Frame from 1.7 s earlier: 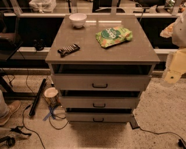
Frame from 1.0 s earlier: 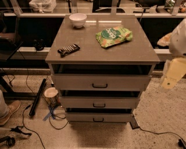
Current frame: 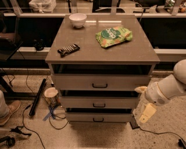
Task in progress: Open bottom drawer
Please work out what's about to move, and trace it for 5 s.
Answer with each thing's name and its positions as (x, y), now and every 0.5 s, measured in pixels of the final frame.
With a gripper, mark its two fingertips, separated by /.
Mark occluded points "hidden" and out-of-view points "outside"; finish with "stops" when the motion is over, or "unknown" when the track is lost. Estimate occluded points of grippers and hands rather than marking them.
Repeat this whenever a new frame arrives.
robot gripper: (135, 90)/(141, 123) (134, 92)/(138, 125) (131, 99)/(137, 130) (128, 104)/(137, 133) (128, 105)/(136, 134) (126, 107)/(133, 135) (124, 109)/(131, 136) (122, 111)/(129, 137) (122, 112)/(128, 137) (120, 113)/(125, 137) (119, 113)/(122, 137)

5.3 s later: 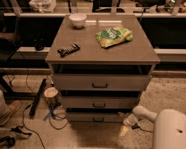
grey drawer with black handle: (99, 115) (99, 115) (99, 115) (99, 115) (99, 115) (99, 116) (99, 117) (99, 120) stops
robot gripper: (118, 113)/(121, 136) (117, 111)/(119, 135) (117, 110)/(118, 134) (117, 110)/(118, 133) (118, 109)/(119, 132) (117, 112)/(118, 128) (117, 116)/(117, 123) (117, 121)/(118, 127) (117, 120)/(117, 126) (117, 121)/(117, 126) (116, 117)/(118, 131)

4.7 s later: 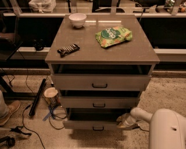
grey drawer with black handle: (99, 120) (99, 119) (99, 119) (99, 119) (99, 119) (99, 121) (99, 124) (99, 125) stops
robot gripper: (117, 120)/(117, 126) (116, 115)/(119, 133) (117, 112)/(120, 137) (115, 114)/(120, 139) (114, 118)/(117, 138) (114, 122)/(115, 134) (115, 127)/(116, 136) (116, 131)/(116, 139) (116, 131)/(117, 141) (116, 131)/(118, 144) (117, 131)/(118, 141)

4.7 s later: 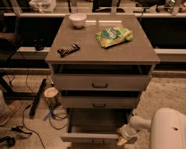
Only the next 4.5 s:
robot gripper: (117, 132)/(118, 145) (117, 130)/(118, 140) (118, 129)/(118, 135) (118, 127)/(117, 130) (116, 124)/(116, 127) (117, 126)/(117, 128) (118, 129)/(118, 132) (117, 132)/(117, 135) (118, 135)/(117, 137) (118, 136)/(118, 139)

